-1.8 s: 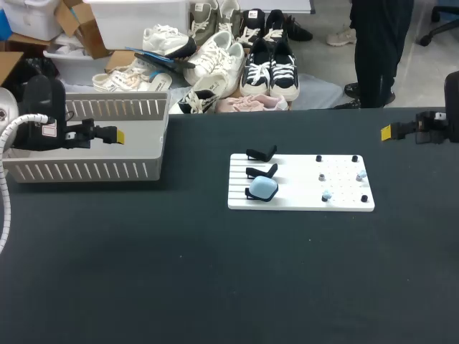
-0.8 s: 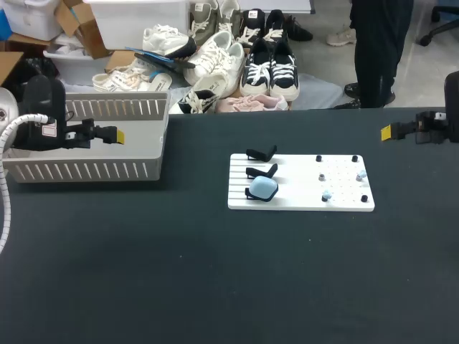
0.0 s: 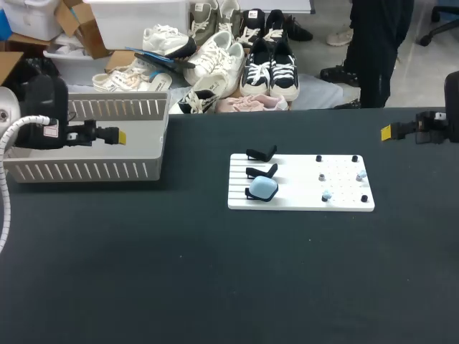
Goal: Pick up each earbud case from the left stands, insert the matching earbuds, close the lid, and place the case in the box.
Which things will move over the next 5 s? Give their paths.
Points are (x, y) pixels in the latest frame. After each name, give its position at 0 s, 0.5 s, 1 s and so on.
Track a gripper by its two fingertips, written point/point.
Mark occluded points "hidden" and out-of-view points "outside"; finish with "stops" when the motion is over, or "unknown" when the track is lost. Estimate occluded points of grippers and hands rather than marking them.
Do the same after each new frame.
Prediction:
robot's left gripper: (92, 140)/(125, 139) (128, 132)/(153, 149) (169, 133)/(178, 163) (199, 146)/(196, 178) (222, 150)/(220, 181) (234, 161)/(234, 191) (245, 168)/(248, 198) (253, 173)/(257, 203) (257, 175)/(261, 204) (258, 178)/(260, 201) (258, 182)/(260, 196)

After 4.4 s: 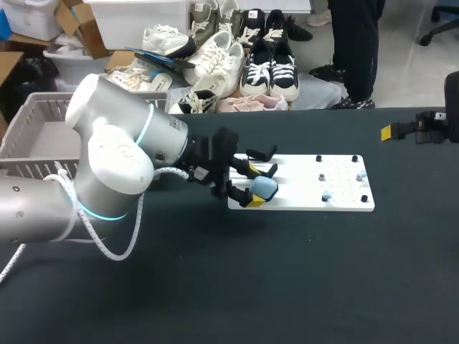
light blue earbud case: (263, 188) (263, 186) (263, 185) (262, 180) (264, 166) (276, 154) (294, 150) (306, 150) (312, 155) (313, 158) (312, 153)
robot's left gripper: (257, 177)/(261, 202) (258, 181)/(260, 197) (259, 184)/(260, 194) (260, 183)/(261, 191) (258, 168)/(260, 175) (275, 155)/(277, 163) (289, 150)/(292, 158) (304, 150)/(307, 159) (309, 155)/(311, 164) (309, 161)/(311, 170) (308, 154)/(310, 164)
robot's right gripper: (384, 136)/(416, 138) (384, 136)/(416, 138) (384, 136)/(416, 138) (384, 136)/(416, 138) (384, 136)/(416, 138) (372, 142)/(403, 141) (343, 155)/(371, 148) (322, 160)/(349, 152) (321, 160)/(348, 152) (323, 157)/(349, 150) (339, 148)/(367, 142)

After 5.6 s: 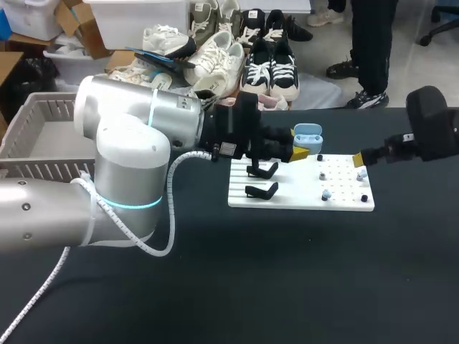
light blue earbud case: (308, 140) (309, 147) (305, 153) (301, 156) stops
robot's left gripper: (305, 142)/(307, 152) (309, 151)/(311, 161) (302, 155)/(304, 165) (297, 159)/(299, 170) stops
robot's right gripper: (356, 162)/(387, 157) (360, 160)/(392, 156) (361, 159)/(393, 154) (358, 160)/(390, 155) (368, 162)/(400, 152) (373, 177)/(403, 158) (367, 180)/(397, 162) (363, 173)/(389, 160) (356, 177)/(381, 165) (360, 180)/(377, 171) (358, 179)/(376, 170)

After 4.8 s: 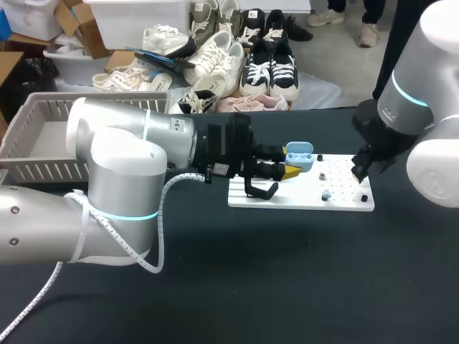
robot's right gripper: (359, 179)/(377, 170) (357, 181)/(375, 171) (358, 179)/(373, 171) (356, 178)/(372, 171) stops

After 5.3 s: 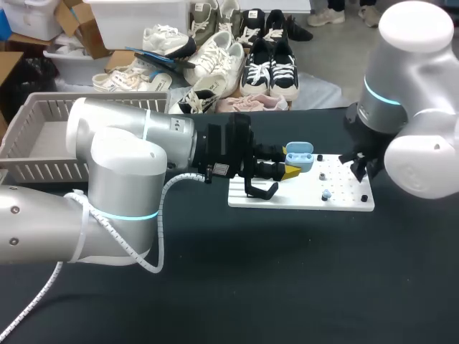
light blue earbud: (363, 173) (364, 172) hidden hidden hidden hidden (388, 179) (385, 180) (361, 158) (329, 144) (309, 144)
robot's right gripper: (361, 178)/(369, 174) (362, 177)/(367, 175) (363, 174)/(369, 172) (365, 174)/(371, 172) (365, 175)/(372, 173) (375, 175)/(381, 174) (386, 180)/(394, 182) (385, 184)/(392, 187) (363, 163)/(371, 167) (327, 143)/(334, 146) (306, 143)/(313, 146)

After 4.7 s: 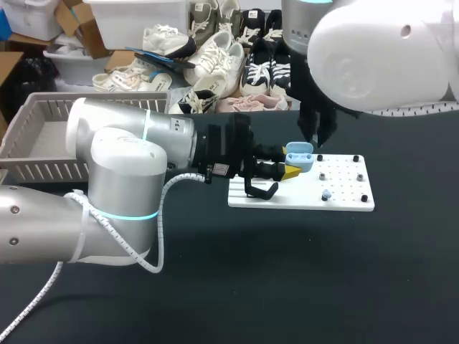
light blue earbud: (315, 140) (306, 146) (305, 149) (304, 151) (302, 152) (301, 152) (302, 152) (303, 150) (303, 151) stops
robot's right gripper: (314, 141)/(321, 144) (305, 147)/(312, 150) (303, 151)/(310, 154) (303, 154)/(310, 157) (302, 154)/(309, 157) (300, 154)/(307, 157) (301, 154)/(308, 157) (304, 152)/(311, 155) (303, 153)/(310, 156) stops

